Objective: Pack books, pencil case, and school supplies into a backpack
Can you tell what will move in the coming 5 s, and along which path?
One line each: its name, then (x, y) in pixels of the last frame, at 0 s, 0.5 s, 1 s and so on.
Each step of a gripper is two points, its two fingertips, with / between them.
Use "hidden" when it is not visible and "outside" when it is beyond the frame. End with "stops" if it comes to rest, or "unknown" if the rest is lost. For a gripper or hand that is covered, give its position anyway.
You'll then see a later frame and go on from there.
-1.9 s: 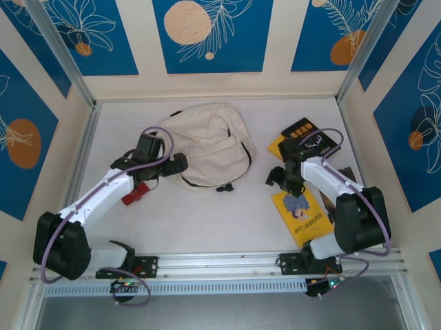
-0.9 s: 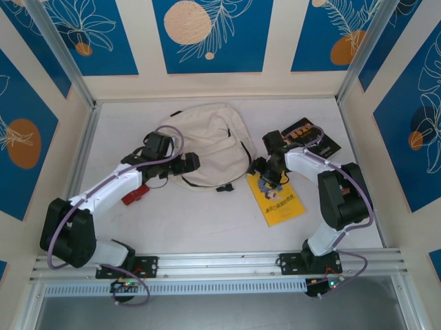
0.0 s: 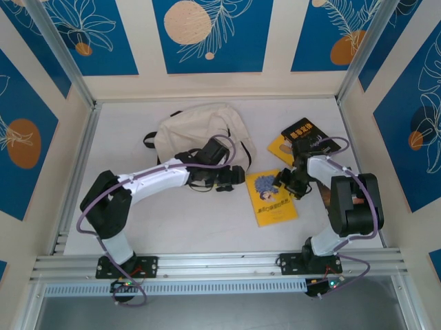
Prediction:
yellow book with blue-haired figure: (271, 197) (254, 204) (254, 204) (252, 204) (252, 200) (253, 197) (248, 188) (228, 155) (215, 135) (211, 130) (207, 125)
robot's left gripper: (224, 179)/(243, 177) (232, 189)/(245, 188) (232, 195)/(245, 194) (235, 197)/(247, 196) (238, 195)/(247, 193) (247, 188)/(253, 187) (244, 184)/(247, 184) (216, 143)/(218, 142) (202, 122)/(204, 120) (198, 118)/(199, 116) (196, 121)/(197, 118)
robot's right gripper: (280, 186)/(293, 194) (269, 196)/(277, 201) (270, 198)/(276, 201) (269, 198)/(275, 201) (269, 198)/(275, 202) (269, 198)/(274, 201) (263, 188)/(271, 194) (252, 154)/(264, 167) (230, 136)/(234, 155) (223, 127)/(221, 144) (223, 128)/(222, 132)

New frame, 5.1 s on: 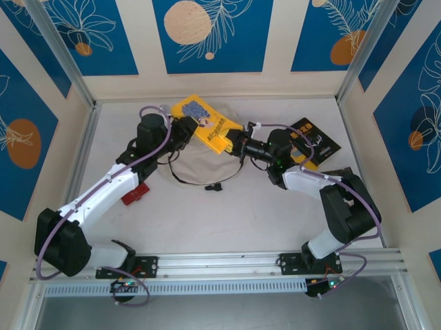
cream backpack: (198, 145) (198, 145) (198, 145) (199, 146) (201, 148) (203, 150) (208, 152) (210, 153) (209, 152) (206, 150) (203, 154)
yellow book with blue-haired figure: (207, 124) (244, 138) (265, 152) (270, 159) (270, 160) (271, 160) (250, 162) (226, 153) (215, 146) (207, 148) hidden
robot's left gripper: (195, 122)/(197, 119) (181, 151)/(199, 144) (202, 165)/(219, 168) (208, 176)/(216, 178) (212, 173)/(212, 173) (211, 146)/(211, 146) (217, 125)/(217, 125) (219, 124)/(219, 124) (220, 121)/(220, 121) (216, 121)/(217, 121) (205, 137)/(205, 137)
robot's right gripper: (223, 129)/(222, 132) (257, 139)/(258, 142) (280, 157)/(281, 160) (280, 161)/(282, 163) (281, 162)/(283, 164) (288, 165)/(290, 167) (261, 164)/(263, 166) (236, 155)/(237, 158) (216, 141)/(216, 143) (213, 146)/(219, 158) (253, 157)/(264, 168)

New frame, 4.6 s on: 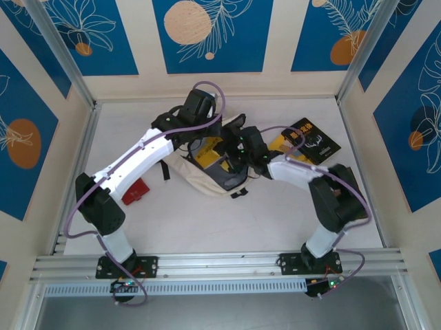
cream backpack: (206, 150) (202, 155) (197, 161) stops
black book with antler design: (311, 141) (311, 141) (311, 141) (311, 141) (310, 141) (309, 141) (303, 142) (297, 143) (293, 144) stops
yellow book with cartoon man: (298, 153) (298, 153) (298, 153) (298, 153) (298, 153) (296, 152) (290, 150) (283, 149) (278, 147) stops
robot's left gripper: (216, 120)/(216, 120) (198, 144)/(198, 144) (180, 157)/(197, 157) (179, 158)/(200, 158) (183, 161)/(204, 161) (184, 162)/(204, 161) (188, 159)/(209, 158) stops
robot's right gripper: (216, 147)/(222, 158) (270, 153)/(282, 166) (298, 140)/(312, 153) (301, 134)/(317, 145) (277, 145)/(293, 156) (308, 144)/(322, 159) (319, 152)/(329, 166) (307, 154)/(312, 161) (292, 161)/(300, 171) (314, 152)/(319, 168) (312, 151)/(314, 167)

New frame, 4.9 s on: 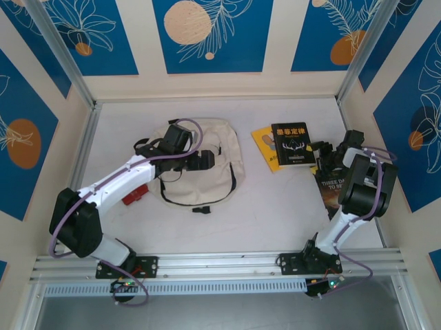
black book with antler design: (293, 144) (293, 144) (292, 142) (277, 142) (252, 143) (227, 144) (223, 141) (223, 136) (221, 131) (232, 137) (250, 141)
robot's left gripper: (190, 159)/(211, 158) (190, 159)/(211, 158) (191, 158)/(211, 157) (199, 159)/(220, 155) (216, 157)/(230, 144) (217, 156)/(225, 139) (215, 141)/(217, 137) (213, 133)/(213, 130) (214, 123)/(215, 121) (208, 135)/(213, 125) (177, 161)/(197, 157)
robot's right gripper: (312, 150)/(315, 167) (311, 150)/(312, 166) (309, 154)/(310, 162) (311, 145)/(311, 148) (275, 136)/(275, 138) (252, 137)/(252, 139) (251, 137)/(252, 139) (243, 132)/(245, 149) (232, 137)/(233, 151) (241, 141)/(241, 144) (262, 145)/(263, 148)

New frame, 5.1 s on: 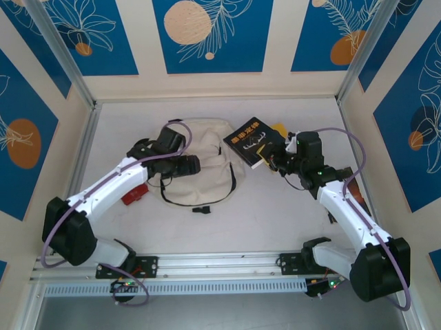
cream backpack: (196, 163) (196, 163) (199, 163) (206, 162) (211, 159) (212, 159) (211, 156) (209, 154) (206, 154) (196, 160) (193, 162)
black book with antler design: (254, 142) (255, 146) (269, 148) (277, 153) (256, 159) (232, 155) (216, 145) (208, 146) (207, 147) hidden hidden
robot's left gripper: (177, 168)/(196, 165) (192, 186)/(205, 187) (202, 179)/(202, 179) (213, 139)/(213, 139) (217, 125)/(217, 125) (219, 126)/(219, 126) (216, 124)/(216, 124) (212, 124)/(212, 124) (204, 133)/(204, 133) (172, 136)/(177, 135) (167, 144)/(189, 141)
robot's right gripper: (263, 147)/(264, 150) (263, 150)/(264, 153) (267, 153)/(269, 156) (294, 158)/(296, 160) (267, 163)/(268, 166) (242, 157)/(243, 160) (219, 147)/(221, 149) (215, 149)/(223, 162) (241, 163)/(252, 176) (268, 149)/(280, 160) (266, 144)/(281, 150)

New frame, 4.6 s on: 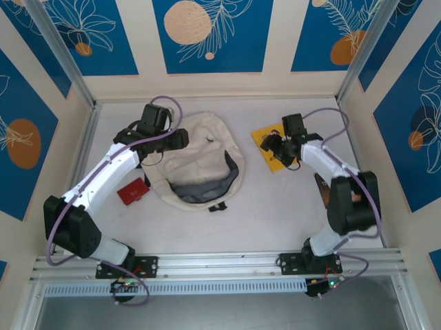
yellow book with cartoon man: (278, 147) (278, 147) (278, 147) (278, 147) (278, 147) (271, 152) (268, 166) (267, 170) stops
robot's left gripper: (169, 137)/(183, 136) (167, 145)/(189, 142) (171, 150)/(192, 146) (175, 155)/(198, 151) (181, 157)/(203, 154) (188, 156)/(210, 154) (222, 157)/(242, 158) (252, 161)/(261, 163) (254, 163)/(263, 166) stops
robot's right gripper: (269, 145)/(282, 155) (266, 146)/(281, 152) (258, 157)/(274, 162) (279, 144)/(298, 153) (283, 138)/(301, 143) (280, 150)/(292, 152) (278, 172)/(289, 175) (284, 173)/(295, 179) (283, 175)/(292, 180) (282, 173)/(288, 177) (285, 170)/(285, 170)

